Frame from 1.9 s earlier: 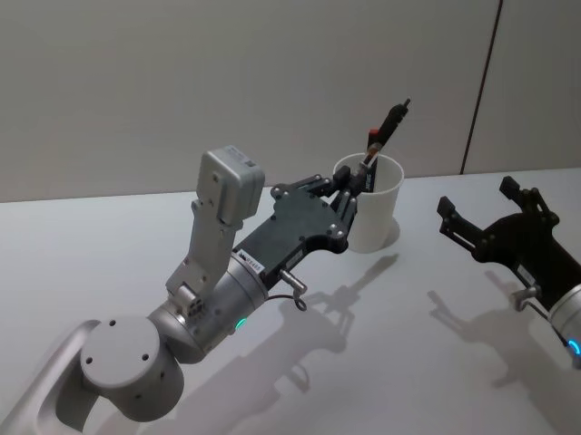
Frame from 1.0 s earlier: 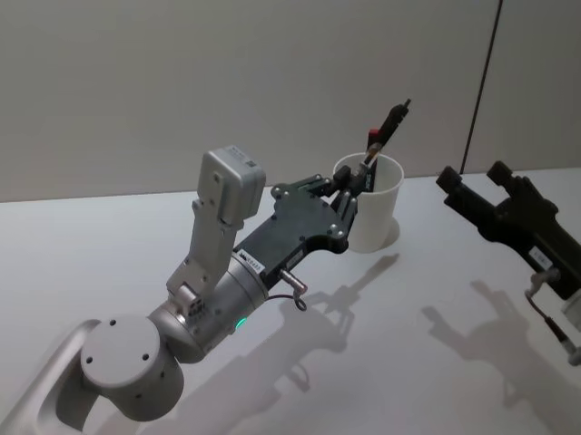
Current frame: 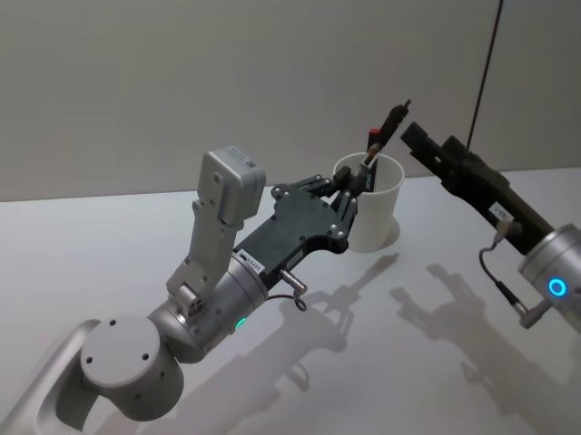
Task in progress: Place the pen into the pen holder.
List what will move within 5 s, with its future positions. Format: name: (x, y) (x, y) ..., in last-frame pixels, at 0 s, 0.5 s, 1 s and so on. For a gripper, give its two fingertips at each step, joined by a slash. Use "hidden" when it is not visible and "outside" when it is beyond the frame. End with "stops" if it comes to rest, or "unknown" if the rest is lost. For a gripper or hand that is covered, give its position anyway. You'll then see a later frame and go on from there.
black pen with clear midsection: (368, 158) (368, 158) (368, 158) (368, 158) (368, 158) (366, 164) (365, 171) (359, 183) (361, 183) (374, 178) (386, 173)
robot's left gripper: (350, 176)/(358, 181) (350, 176)/(358, 181) (350, 176)/(358, 181) (350, 176)/(358, 181) (350, 176)/(358, 181) (350, 176)/(358, 182) (347, 172)/(363, 182) (336, 162)/(379, 190) (328, 159)/(385, 196) stops
robot's right gripper: (411, 129)/(449, 140) (390, 120)/(427, 134) (370, 117)/(408, 133) (357, 118)/(396, 134) (361, 121)/(383, 131) (369, 126)/(376, 129) (370, 127)/(377, 130) (370, 127)/(376, 130) (370, 126)/(376, 129) (383, 118)/(390, 122) (400, 114)/(407, 118)

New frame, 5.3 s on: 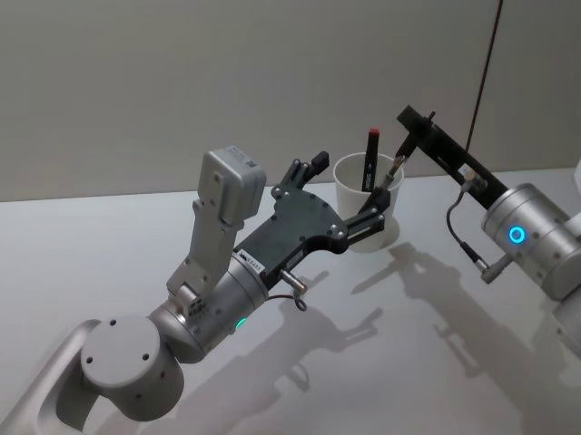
black pen with clear midsection: (393, 170) (408, 159) (418, 147) (421, 133) (418, 123) (416, 113) (420, 118) (422, 124) (416, 123) (405, 119) (389, 120)
robot's right gripper: (408, 111)/(414, 116) (425, 100)/(431, 105) (436, 87)/(441, 92) (438, 74)/(444, 79) (433, 62)/(439, 67) (428, 53)/(435, 57) (431, 59)/(438, 63) (432, 67)/(440, 69) (422, 66)/(430, 68) (410, 62)/(418, 64) (389, 61)/(397, 61)

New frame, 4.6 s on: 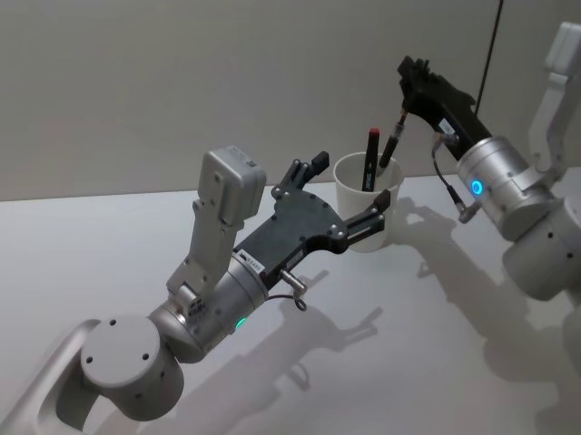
black pen with clear midsection: (402, 119) (386, 121) (384, 157) (383, 193) stops
robot's left gripper: (328, 159)/(385, 196) (328, 159)/(385, 196) (328, 159)/(385, 196) (328, 159)/(385, 196) (328, 159)/(385, 196) (328, 159)/(385, 196) (328, 159)/(385, 196) (328, 159)/(385, 196) (311, 158)/(368, 193) (265, 155)/(323, 186) (241, 153)/(300, 183)
robot's right gripper: (408, 61)/(416, 63) (385, 60)/(394, 61) (368, 60)/(378, 58) (352, 62)/(378, 54) (338, 67)/(388, 51) (335, 68)/(390, 50) (338, 67)/(393, 49) (374, 58)/(431, 43) (390, 67)/(448, 53) (411, 110)/(469, 95) (429, 152)/(488, 136)

